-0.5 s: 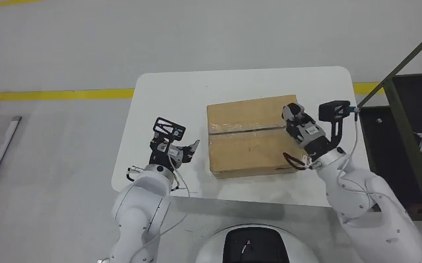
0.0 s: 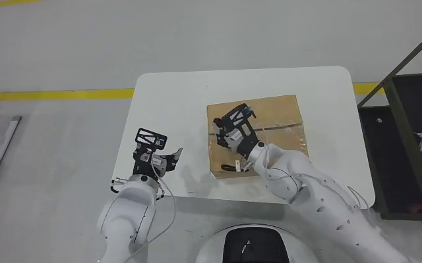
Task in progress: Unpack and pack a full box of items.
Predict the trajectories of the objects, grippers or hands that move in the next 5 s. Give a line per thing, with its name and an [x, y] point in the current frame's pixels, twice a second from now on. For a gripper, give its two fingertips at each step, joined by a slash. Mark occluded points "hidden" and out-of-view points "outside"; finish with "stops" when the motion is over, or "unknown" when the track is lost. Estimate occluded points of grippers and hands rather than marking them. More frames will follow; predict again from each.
brown cardboard box: [256, 137] [256, 137] [256, 137] [256, 137] [256, 137] [256, 137] [256, 137] [256, 137] [253, 137] [247, 136] [243, 136]
robot's left gripper: [140, 136]/[184, 151] [140, 136]/[184, 151] [140, 136]/[184, 151] [140, 136]/[184, 151] [140, 136]/[184, 151] [140, 136]/[184, 151] [140, 136]/[184, 151] [140, 136]/[184, 151] [140, 136]/[184, 151] [140, 134]/[185, 148] [143, 134]/[193, 150]
robot's right gripper: [213, 123]/[214, 123] [230, 132]/[230, 132] [255, 129]/[255, 129] [292, 127]/[293, 127] [294, 109]/[294, 109] [230, 120]/[230, 119] [263, 123]/[264, 123] [297, 123]/[297, 123] [327, 132]/[328, 132] [292, 140]/[292, 140] [324, 127]/[325, 127]

